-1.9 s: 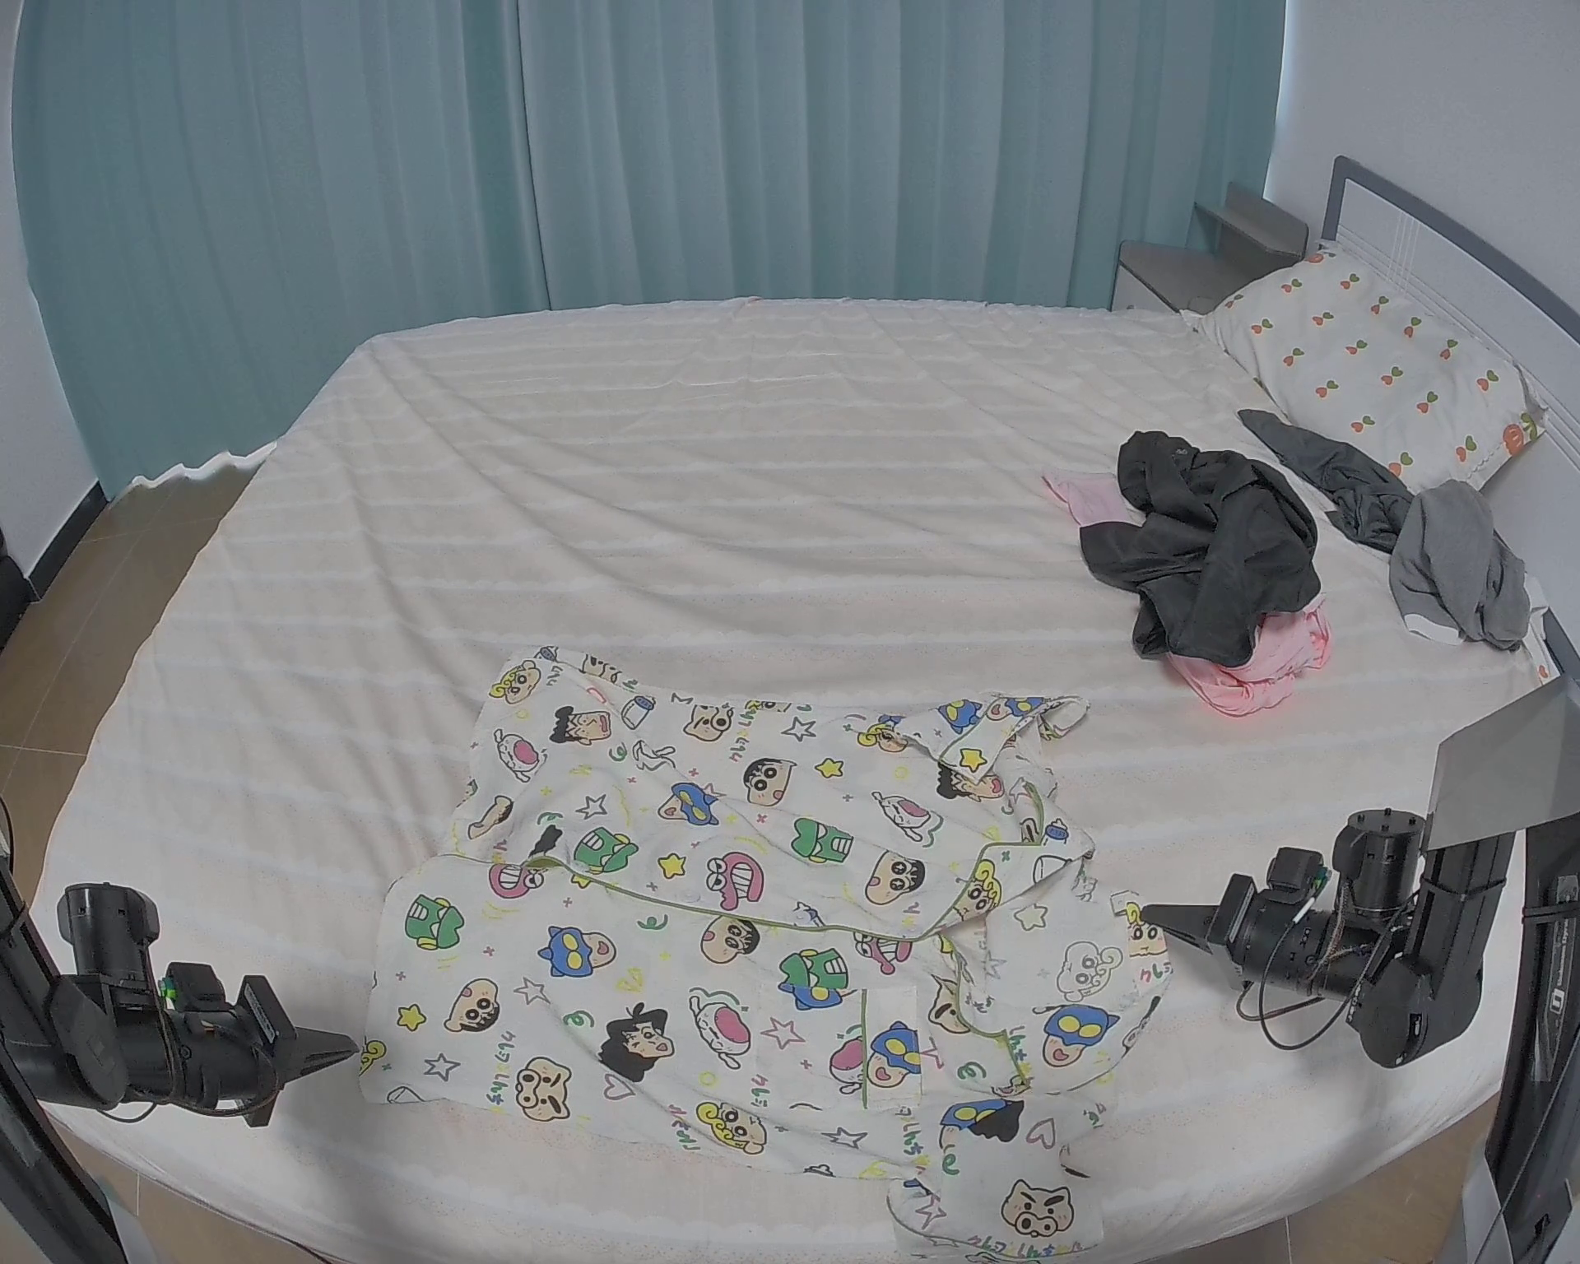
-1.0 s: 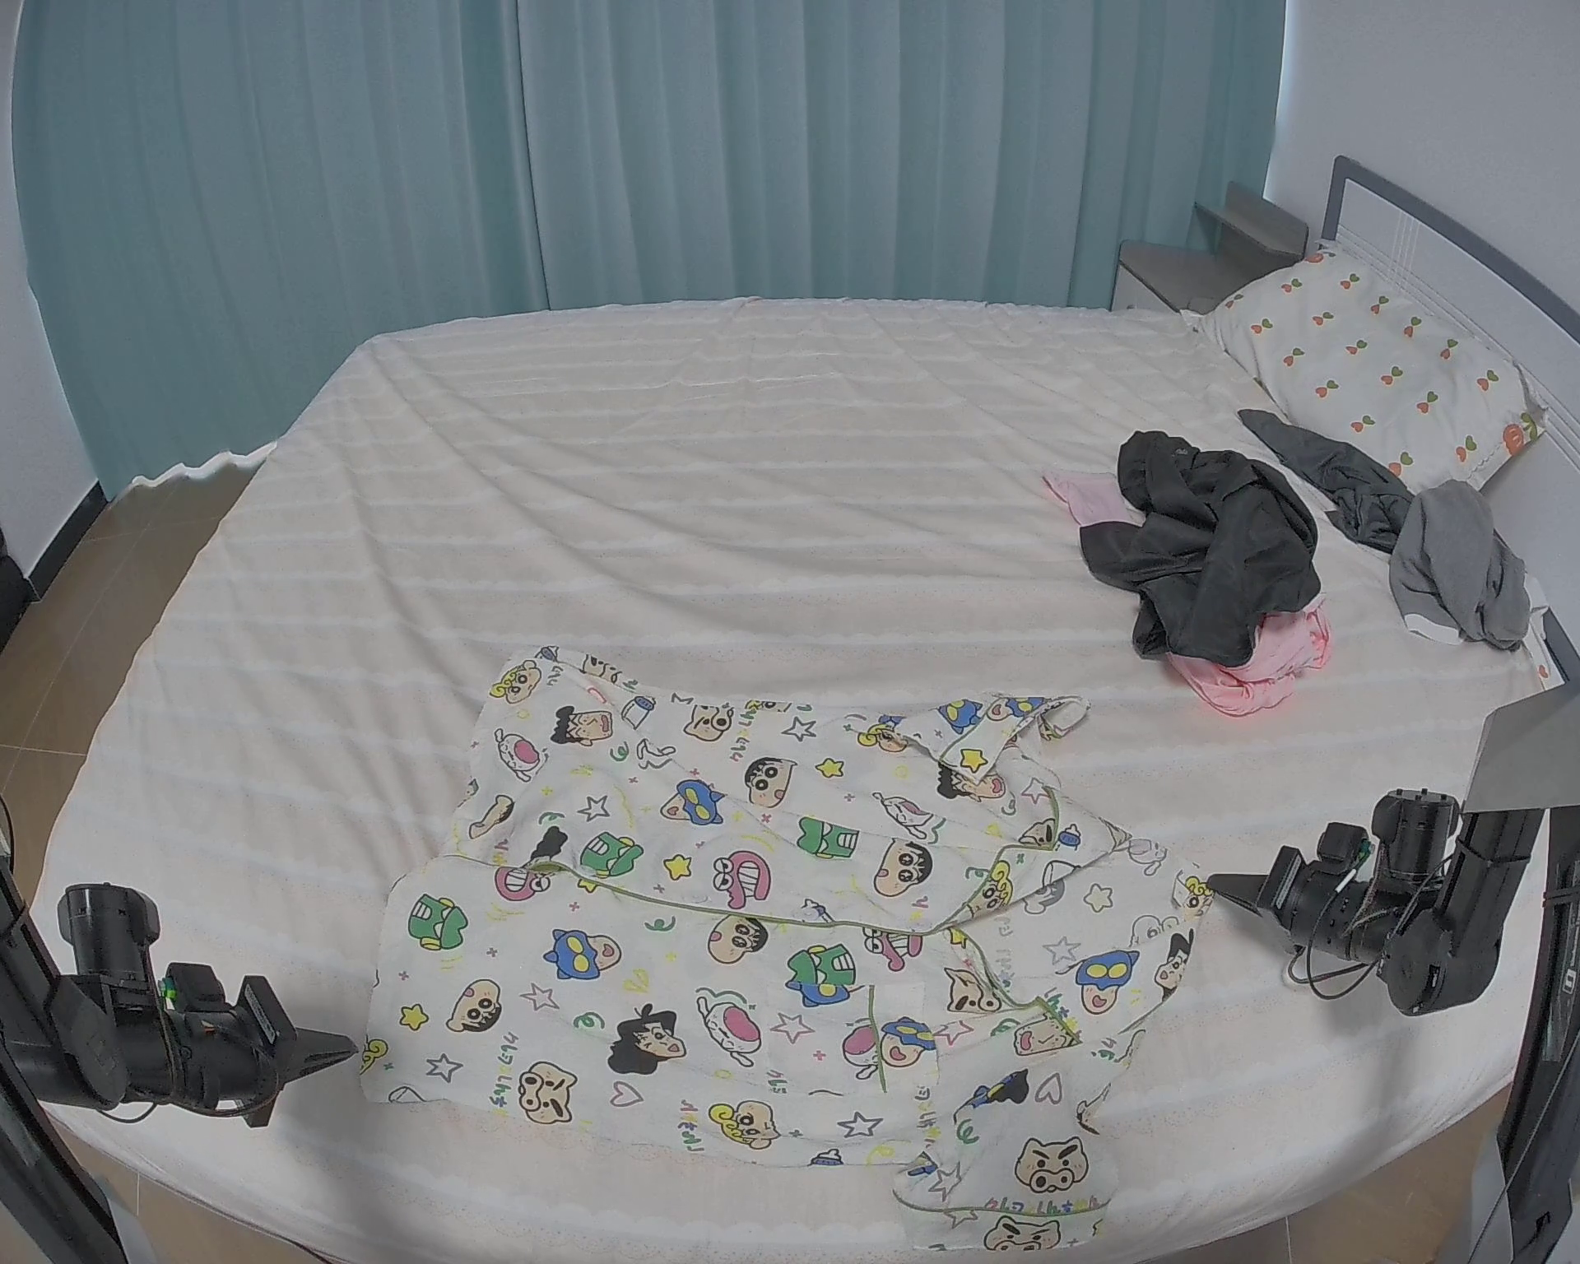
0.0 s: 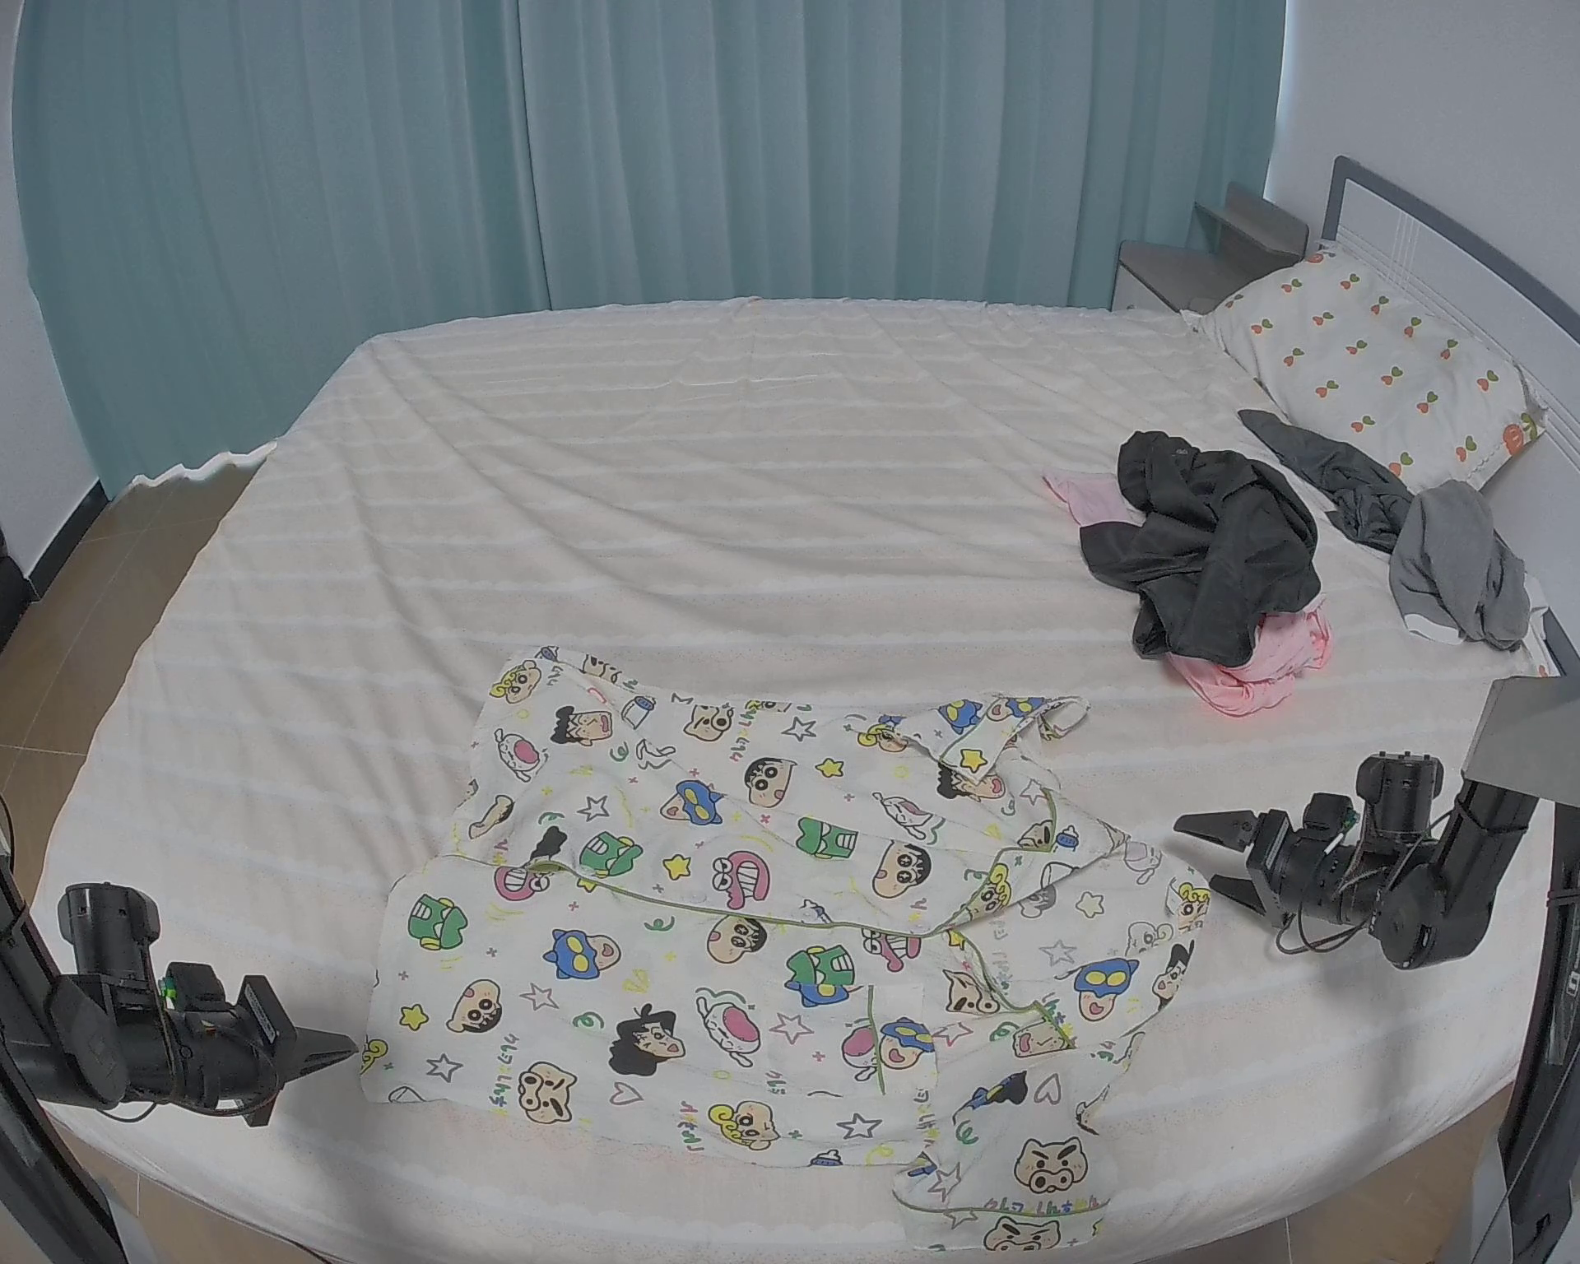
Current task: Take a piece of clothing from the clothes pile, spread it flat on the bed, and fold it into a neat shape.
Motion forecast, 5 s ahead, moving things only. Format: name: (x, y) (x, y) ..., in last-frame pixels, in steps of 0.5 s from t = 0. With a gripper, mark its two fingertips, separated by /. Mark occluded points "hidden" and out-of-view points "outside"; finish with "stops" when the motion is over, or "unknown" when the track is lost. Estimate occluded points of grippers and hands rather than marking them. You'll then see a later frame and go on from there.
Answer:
robot's right gripper: (1180, 825)/(1213, 882) (1144, 807)/(1171, 866) (1155, 833)/(1157, 836) (1170, 807)/(1172, 810) (1154, 817)/(1191, 870) (1161, 865)/(1164, 870) (1176, 833)/(1178, 835) (1169, 893)/(1173, 893) (1191, 856)/(1195, 856) (1168, 830)/(1247, 833) (1197, 864)/(1277, 880)

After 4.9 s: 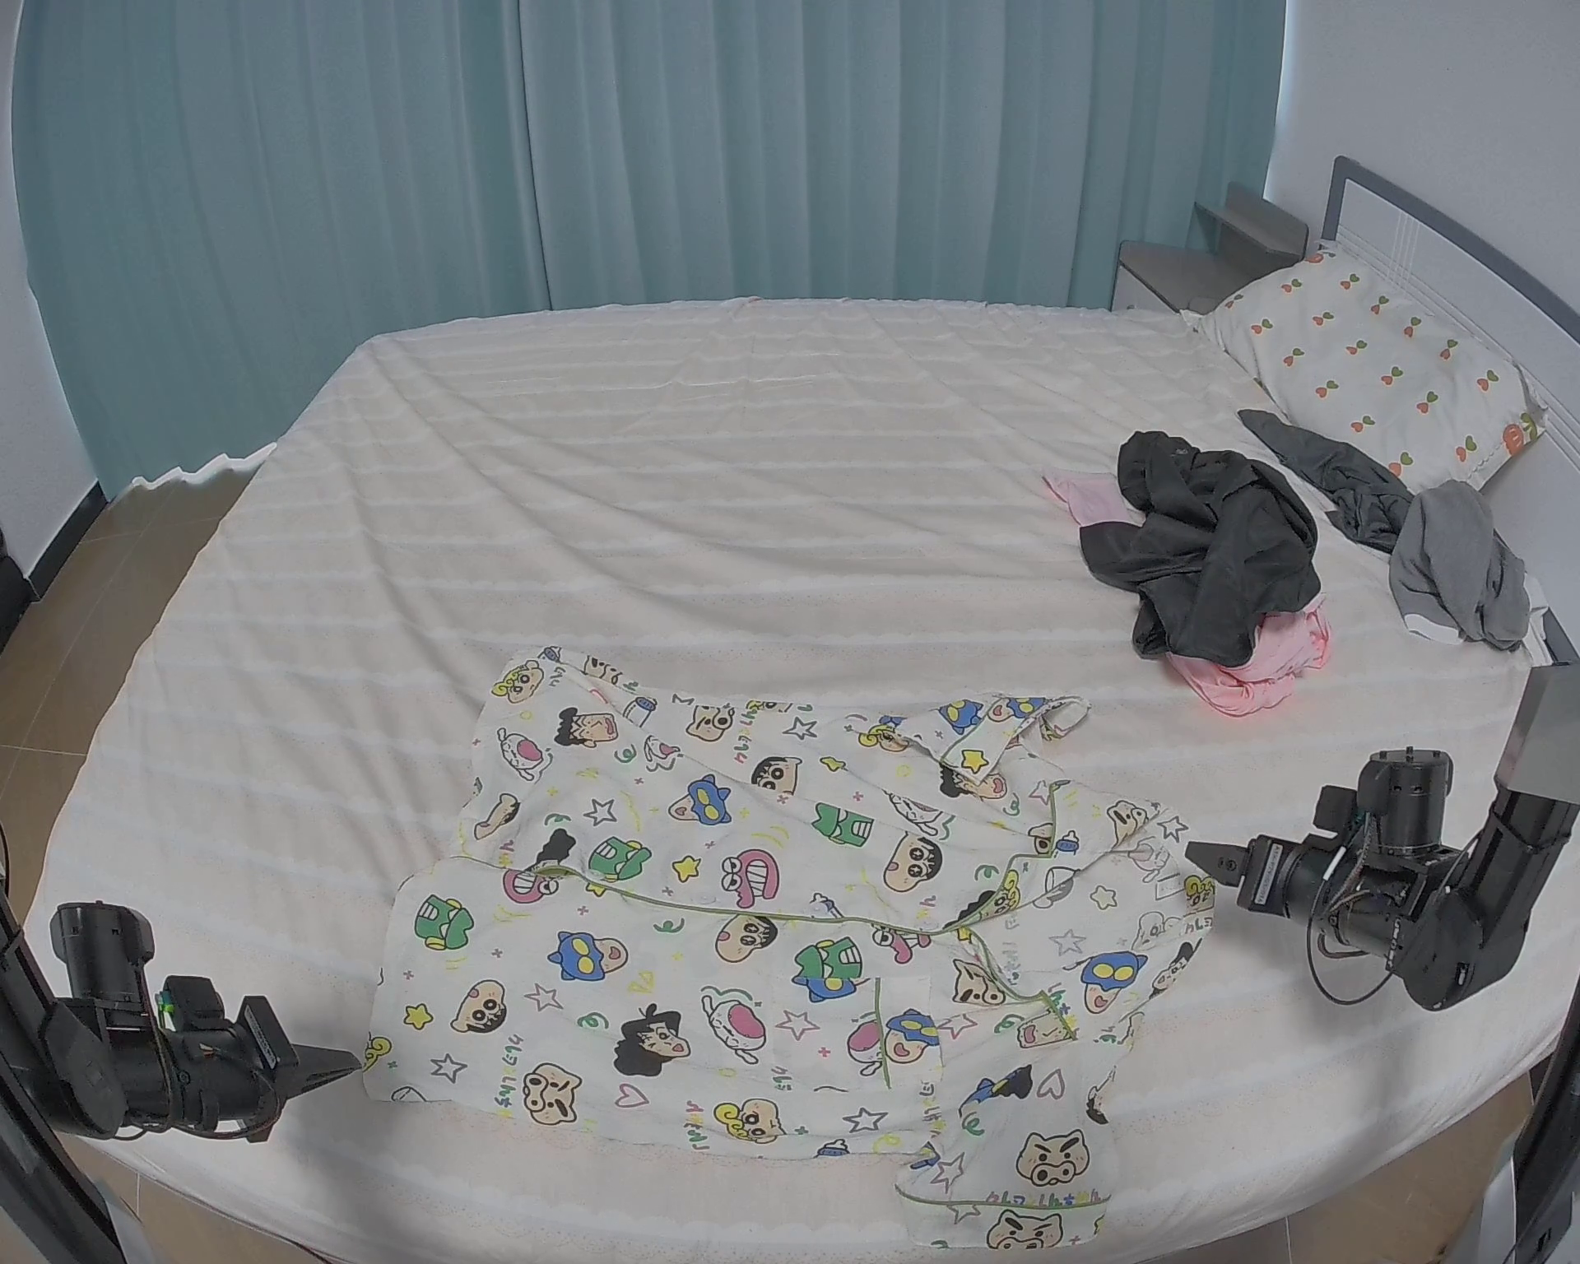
white cartoon-print pajama shirt: (793, 923) (793, 881) (793, 812) (793, 810) (793, 808) (794, 811) (795, 815) (795, 815) (795, 815) (793, 815) (787, 828)
robot's left gripper: (353, 1065)/(355, 1061) (351, 1064)/(353, 1060) (345, 1055)/(346, 1052) (345, 1056)/(347, 1053) (344, 1056)/(346, 1053) (364, 1056)/(367, 1053) (433, 988)/(438, 982) (409, 1018)/(478, 936) (407, 979)/(464, 890) (441, 949)/(443, 945) (412, 981)/(415, 978)
robot's right gripper: (1192, 848)/(1272, 865) (1156, 956)/(1235, 964) (1060, 1062)/(1143, 1053) (1034, 1035)/(1114, 1029) (1025, 1045)/(1047, 1042) (1047, 1085)/(1050, 1084) (1063, 1111)/(1066, 1110) (1063, 1106)/(1066, 1106) (1063, 1106)/(1066, 1105) (1064, 1105)/(1066, 1105) (1074, 1118)/(1077, 1117)

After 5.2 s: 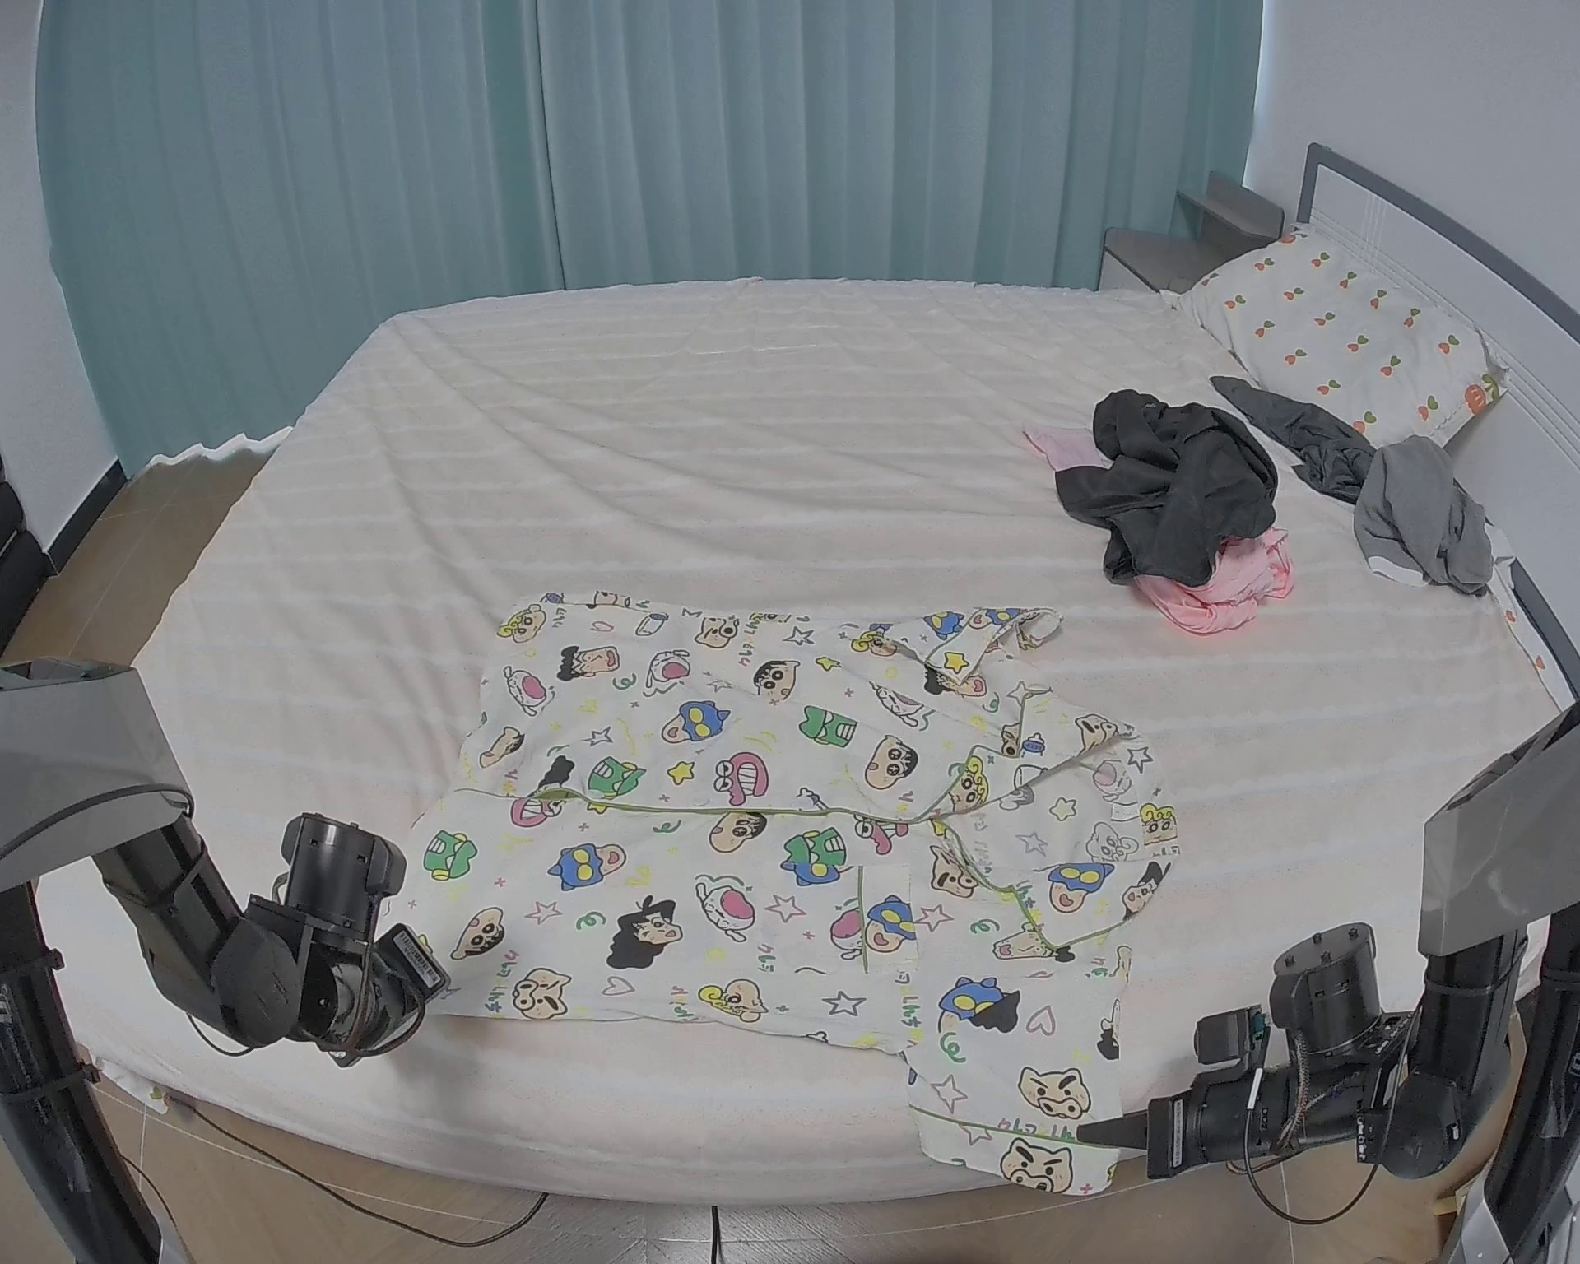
white cartoon-print pajama shirt: (783, 837) (772, 857) (770, 859) (770, 863) (770, 928) (770, 1001) (770, 1026) (771, 1024) (772, 1016) stops
robot's left gripper: (405, 1000)/(408, 997) (399, 1066)/(402, 1063) (373, 1101)/(456, 1043) (389, 1038)/(457, 946) (385, 939)/(440, 828) (404, 939)/(454, 826) (418, 963)/(463, 853) (417, 992)/(463, 884) (419, 1005)/(466, 899) (422, 1014)/(470, 910) (424, 1020)/(473, 917)
robot's right gripper: (1083, 1134)/(1086, 1133) (1092, 1138)/(1095, 1137) (1070, 1143)/(1127, 1128) (1094, 1038)/(1166, 1036) (1084, 843)/(1151, 871) (1018, 767)/(1087, 811) (958, 754)/(1034, 808) (925, 760)/(1005, 812) (906, 628)/(973, 695) (928, 592)/(995, 655) (914, 607)/(989, 674)

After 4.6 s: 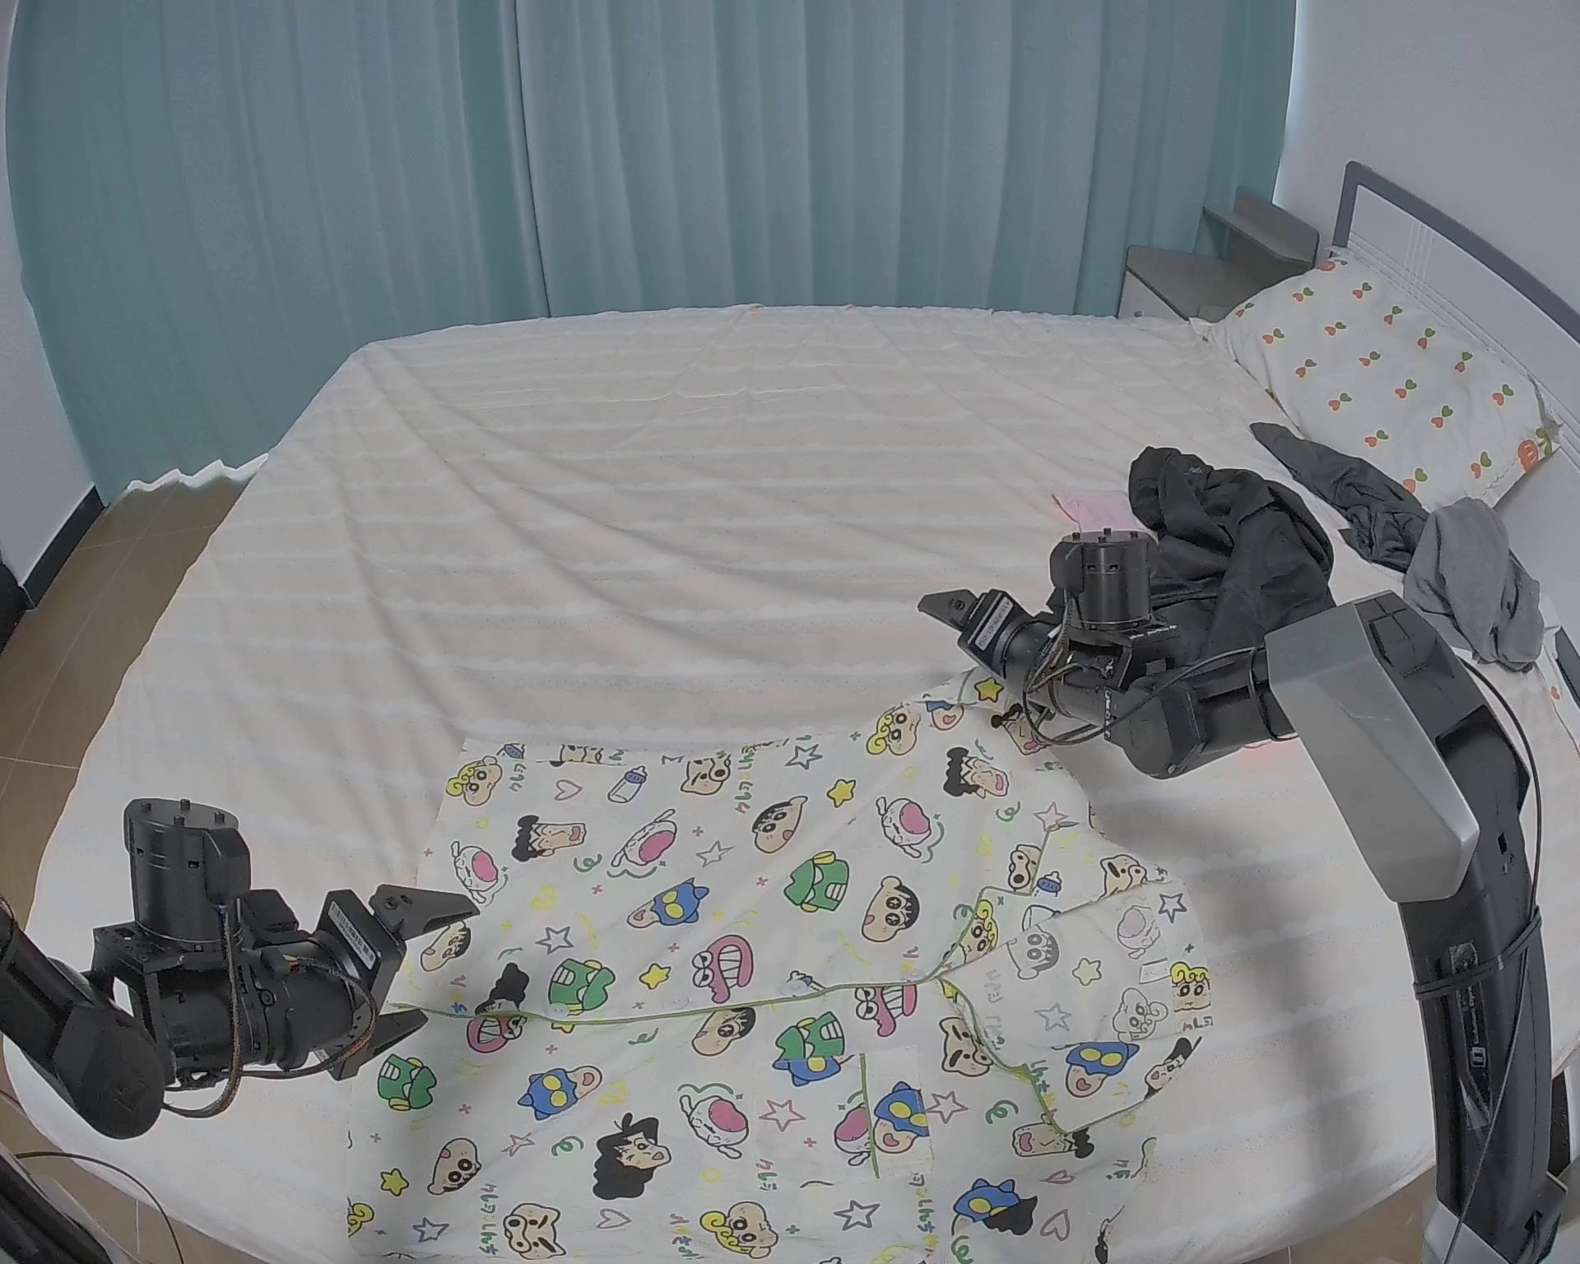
robot's left gripper: (423, 1016)/(471, 912) (425, 1021)/(473, 918) (425, 1025)/(474, 923) (426, 1029)/(475, 927) (426, 1030)/(476, 929) (426, 1034)/(476, 933) (426, 1034)/(476, 932) (426, 1035)/(477, 934) (427, 1032)/(476, 930) (427, 1027)/(476, 925) (413, 927)/(464, 822)
robot's right gripper: (928, 607)/(998, 670) (913, 588)/(986, 660) (921, 657)/(986, 740) (941, 601)/(1013, 678) (990, 645)/(1065, 698) (996, 665)/(1067, 715) (1018, 694)/(1035, 706) (1042, 670)/(1045, 672) (1047, 662)/(1051, 664) (1032, 647)/(1105, 694) (1084, 681)/(1159, 735)

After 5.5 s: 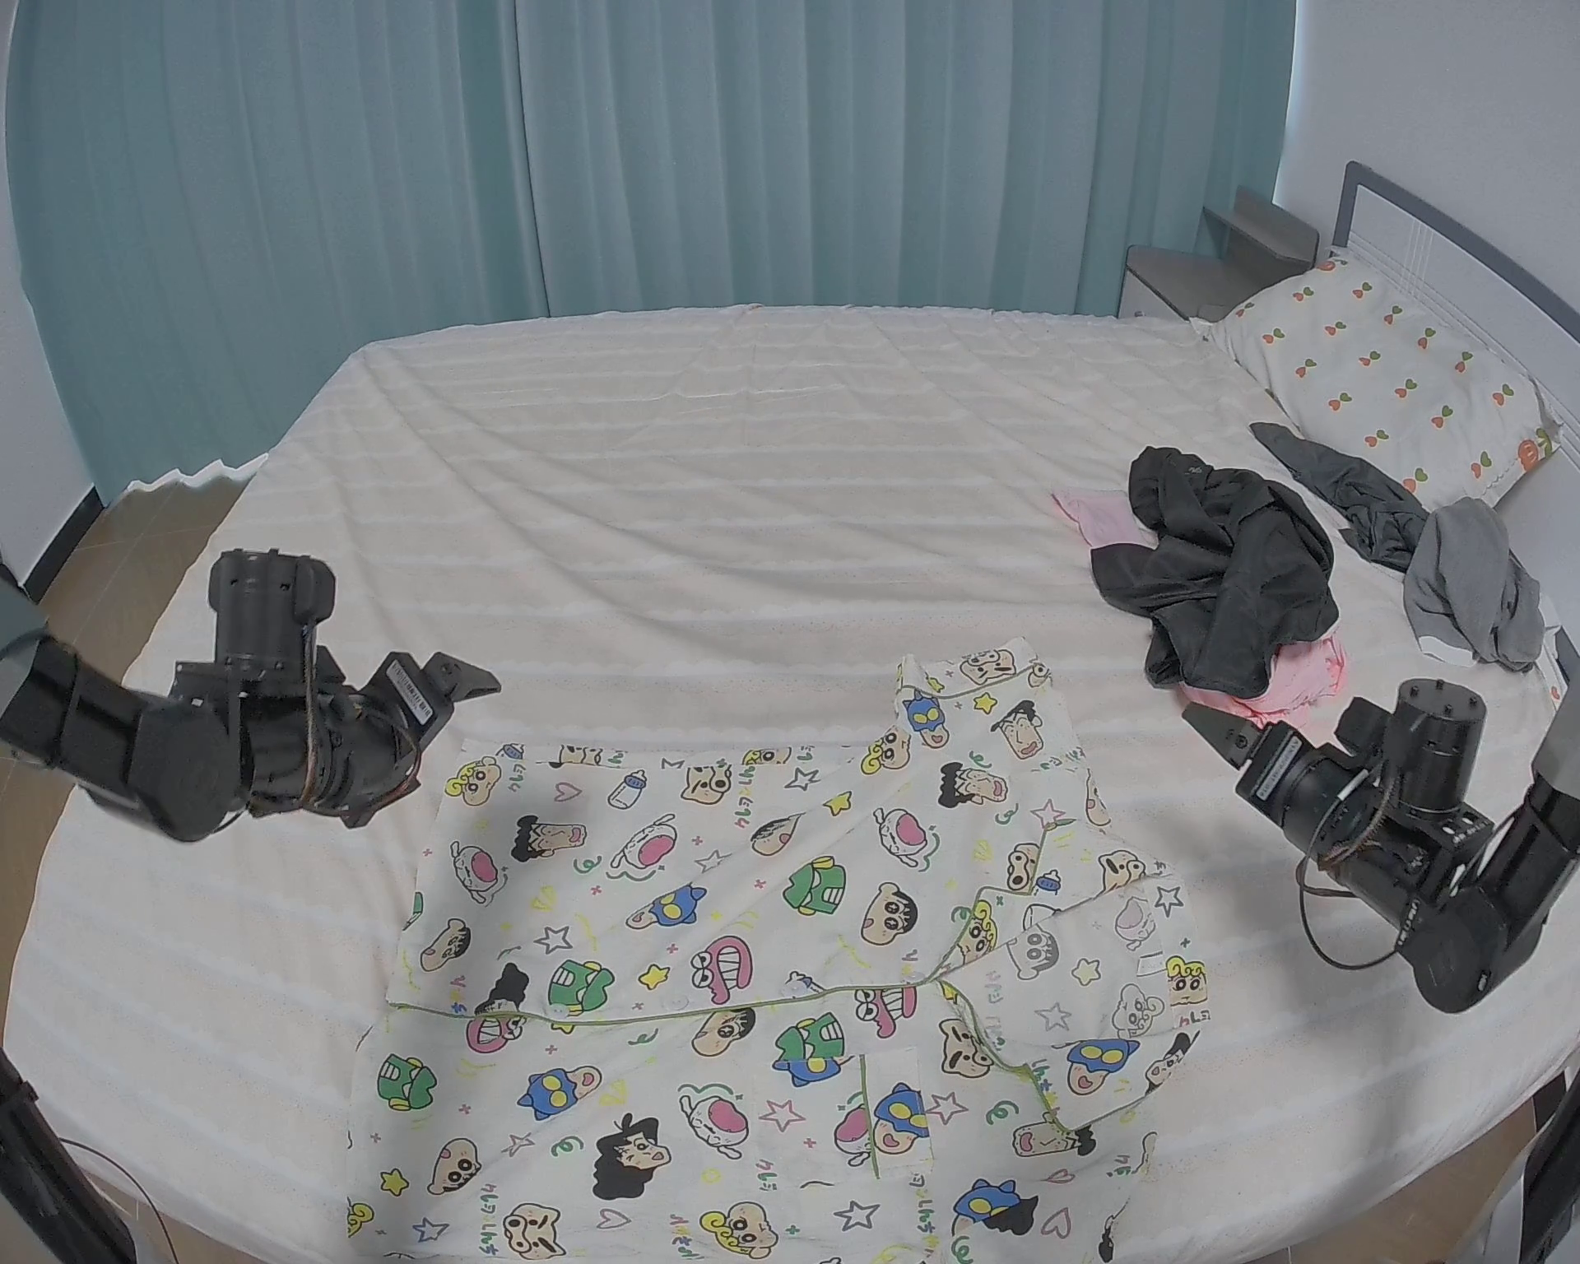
white cartoon-print pajama shirt: (778, 1007) (778, 984) (778, 960) (778, 932) (778, 898) (778, 863) stops
robot's left gripper: (416, 785)/(492, 694) (417, 711)/(492, 623) (384, 933)/(463, 856) (358, 1137)/(437, 1079) (354, 1135)/(426, 1060) (404, 1148)/(482, 1073) (409, 1107)/(478, 1027) (398, 1095)/(447, 1036) (411, 1046)/(415, 1042) (391, 993)/(395, 987) (387, 972)/(390, 966)
robot's right gripper: (1187, 711)/(1253, 767) (1246, 731)/(1304, 782) (1240, 802)/(1303, 835) (1204, 883)/(1279, 899) (1184, 909)/(1263, 920) (1175, 919)/(1256, 929) (1171, 922)/(1253, 930) (1155, 957)/(1239, 960) (1120, 1052)/(1209, 1043) (1054, 1067)/(1139, 1055) (1024, 1131)/(1109, 1118)

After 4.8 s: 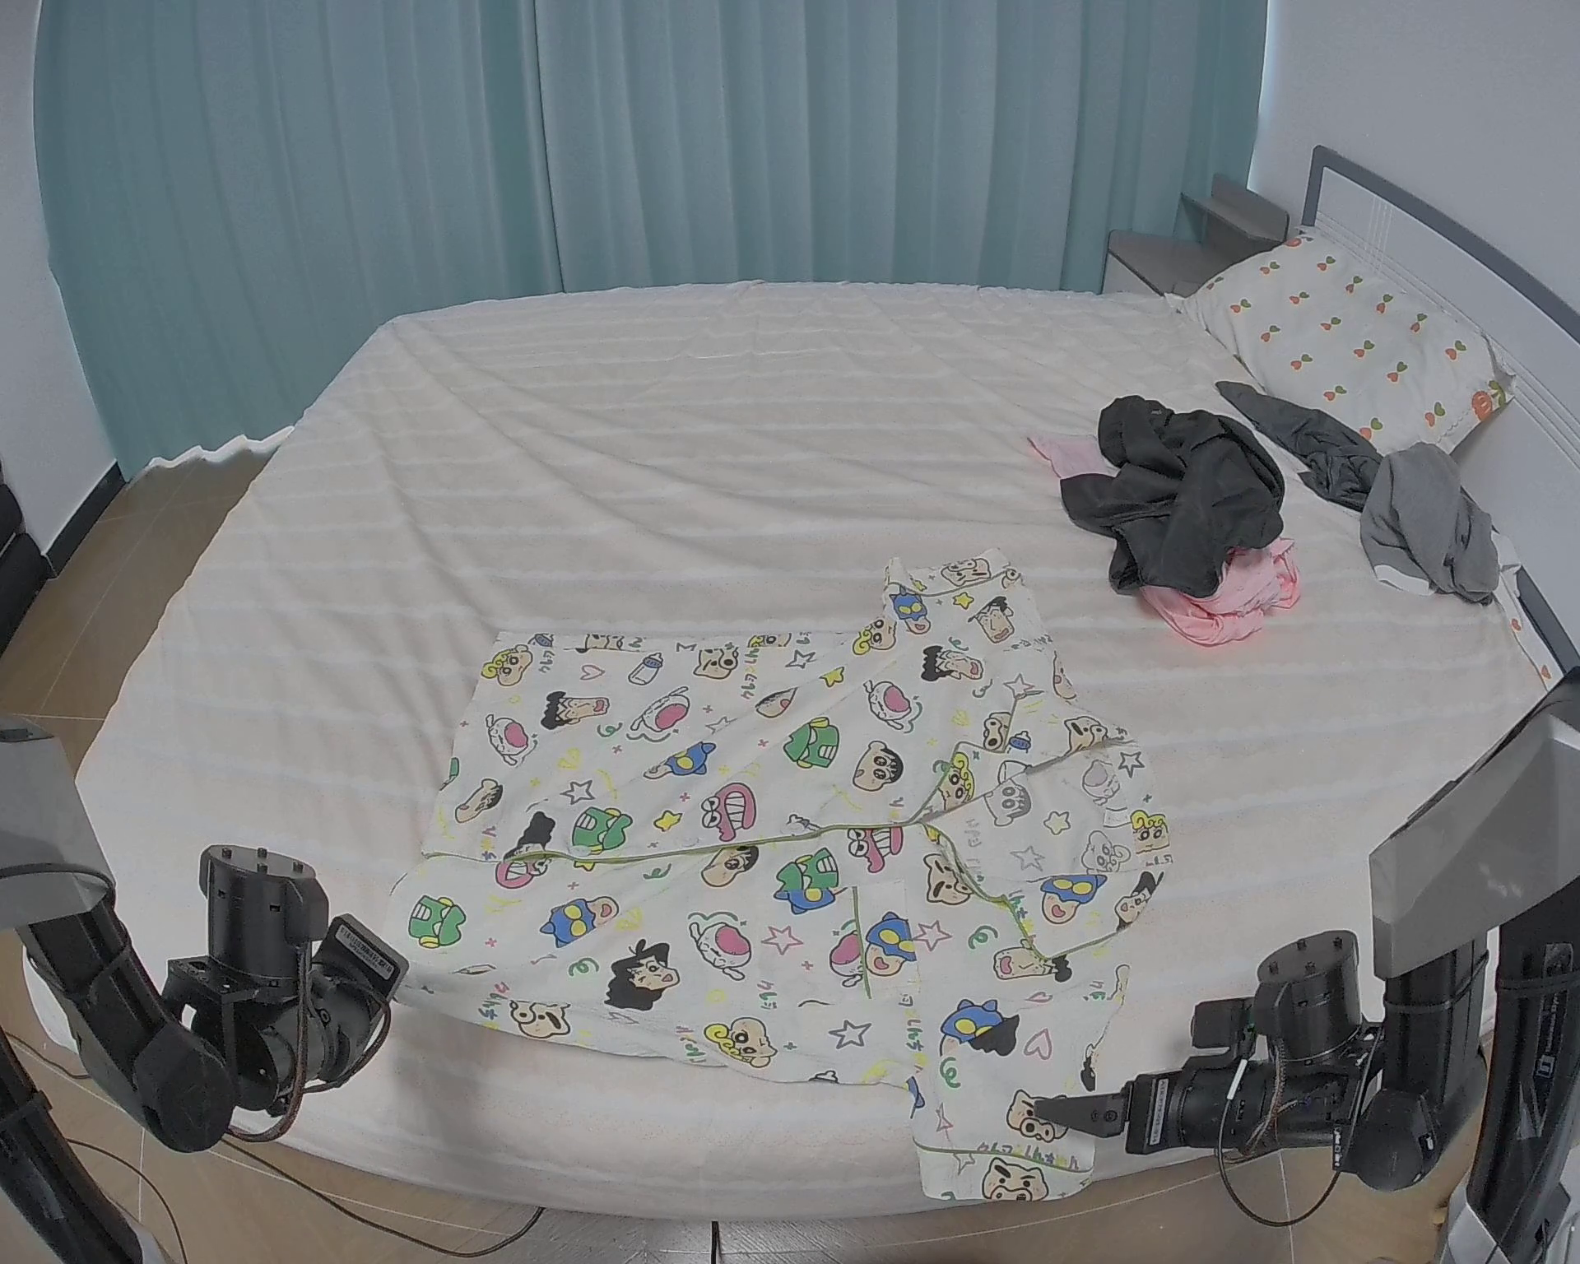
white cartoon-print pajama shirt: (780, 852) (780, 852) (780, 852) (784, 861) (789, 882) stops
robot's left gripper: (389, 981)/(392, 975) (390, 969)/(393, 964) (393, 980)/(396, 975) (389, 1024)/(393, 1020) (392, 1078)/(396, 1074) (399, 1095)/(404, 1092) (360, 1123)/(442, 1074) (361, 1072)/(448, 1040) (399, 1069)/(485, 1033) (447, 1060)/(452, 1058) (438, 1094)/(443, 1092)
robot's right gripper: (1041, 1104)/(1126, 1093) (997, 1136)/(1085, 1121) (1037, 1124)/(1041, 1123) (1058, 1142)/(1062, 1141) (1071, 1182)/(1076, 1181) stops

